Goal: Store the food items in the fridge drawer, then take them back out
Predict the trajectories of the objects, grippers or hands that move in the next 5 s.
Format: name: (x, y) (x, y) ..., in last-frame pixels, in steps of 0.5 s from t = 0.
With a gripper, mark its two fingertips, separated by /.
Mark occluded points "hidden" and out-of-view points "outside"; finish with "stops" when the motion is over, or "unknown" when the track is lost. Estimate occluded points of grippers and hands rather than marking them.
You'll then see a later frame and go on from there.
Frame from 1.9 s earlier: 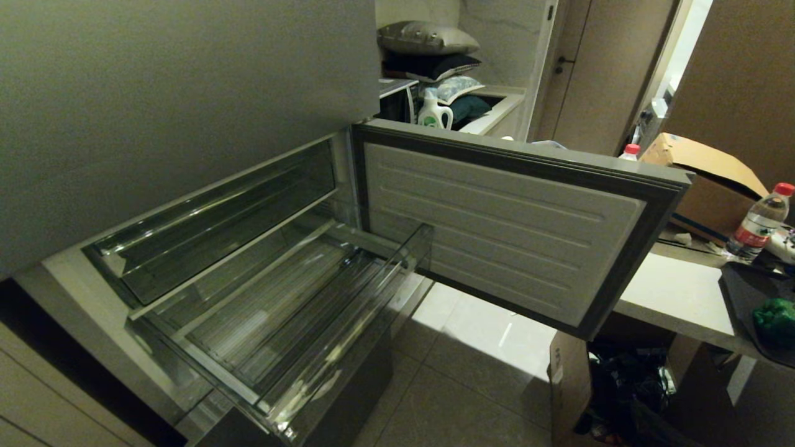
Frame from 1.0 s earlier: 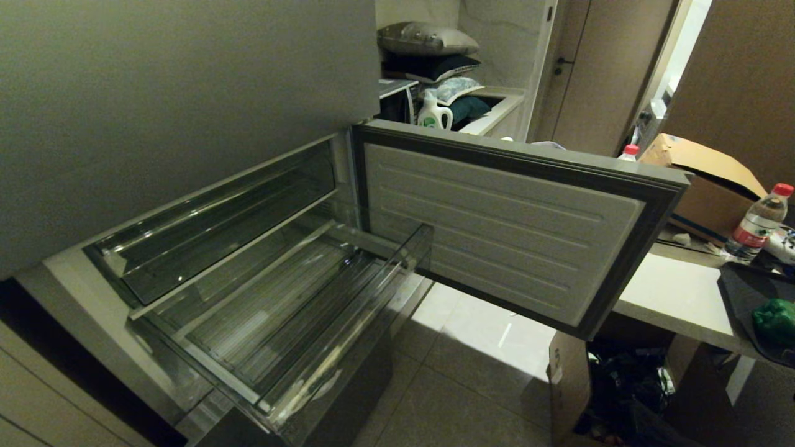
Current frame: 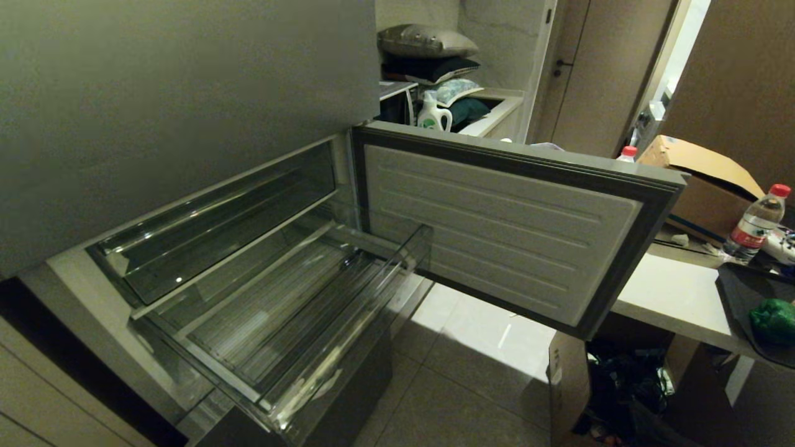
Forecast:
clear plastic fridge drawer: (288, 319) (292, 319) (358, 310) (467, 310) (527, 322) (583, 334) (609, 340) (604, 337) (583, 317) (564, 287) (557, 272)
silver fridge door: (509, 223) (514, 224) (590, 238) (715, 278) (749, 288) (777, 296) (790, 299) stops
right gripper: outside outside outside outside outside (735, 441)/(739, 436) (699, 422)/(703, 418) (659, 399)/(663, 395) (626, 363)/(630, 359) (591, 316)/(594, 312) (565, 292)/(568, 288)

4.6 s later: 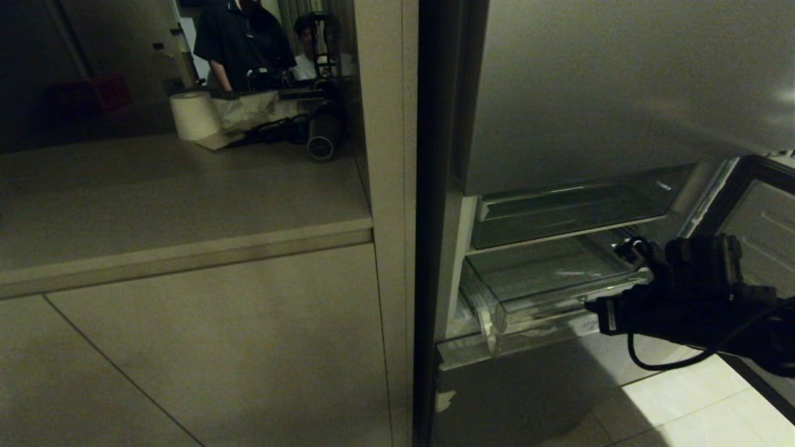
clear plastic fridge drawer: (560, 281) (556, 270) (551, 259) (550, 257) (550, 257) (550, 257) (550, 257) (550, 257) (534, 256) (444, 252) (392, 256)
silver fridge door: (790, 299) (790, 299) (790, 299) (790, 299) (790, 299) (790, 299) (790, 299) (790, 299) (781, 297) (735, 286) (679, 267)
right gripper: (584, 307)/(586, 303) (561, 288)/(563, 284) (537, 269)/(540, 266) (534, 278)/(538, 275) (574, 300)/(577, 296) (709, 364)/(713, 359) outside outside outside outside outside

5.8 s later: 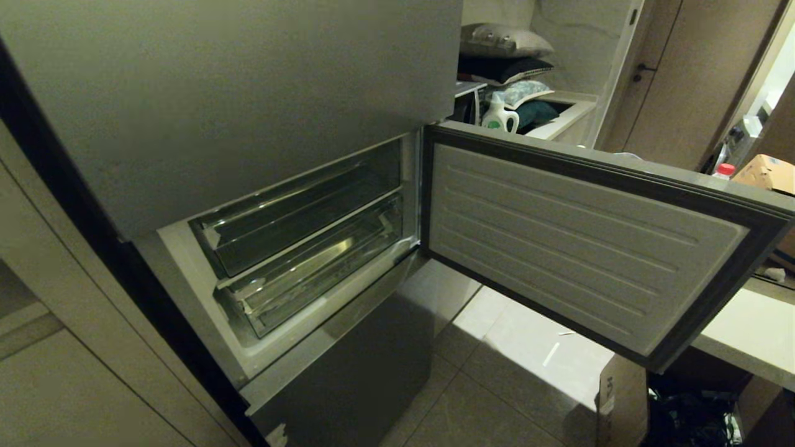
clear plastic fridge drawer: (309, 262) (314, 270) (318, 278) stops
silver fridge door: (588, 238) (579, 250) (570, 261) stops

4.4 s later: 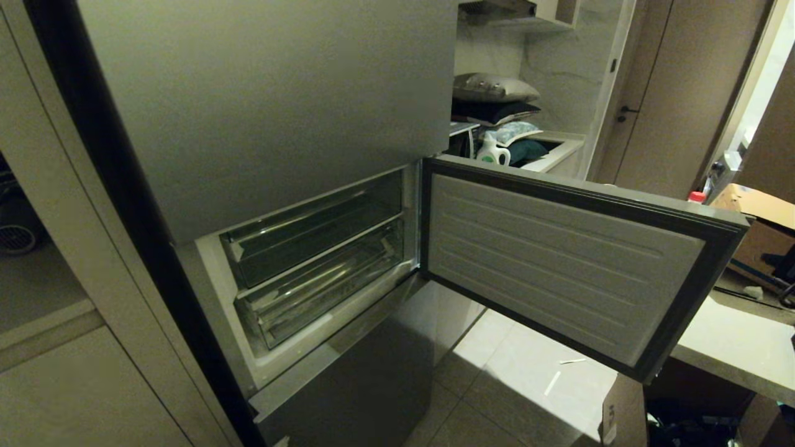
silver fridge door: (570, 261) (570, 261) (570, 261) (572, 264) (556, 279) (539, 295) (522, 310) (493, 317) (430, 317) (360, 309) (335, 291)
right gripper: (760, 258)/(763, 255) (754, 245)/(757, 242) (734, 256)/(737, 252) (734, 260)/(737, 257) (706, 281)/(709, 276) (676, 302)/(678, 297) (646, 323)/(648, 318) (573, 293)/(576, 288) (467, 268)/(469, 264) (377, 255)/(379, 251) (354, 240)/(356, 236)

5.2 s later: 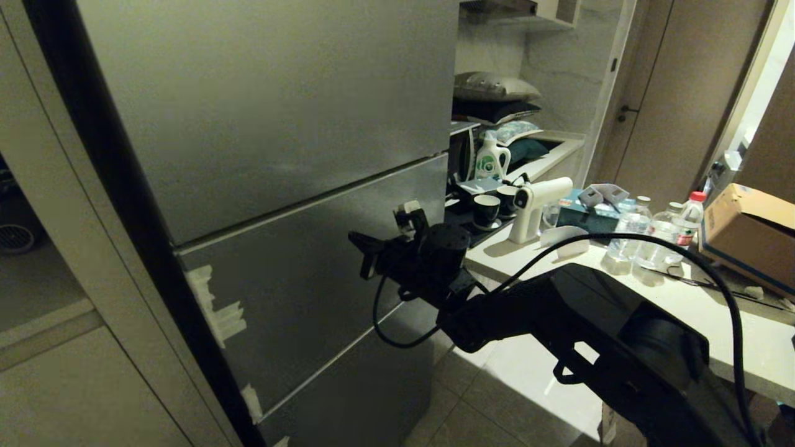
right gripper: (347, 236)/(349, 232) (361, 241)/(364, 238) (394, 248)/(397, 243) (479, 333)/(483, 327) (556, 332)/(561, 326) (636, 328)/(641, 322) outside outside outside outside outside

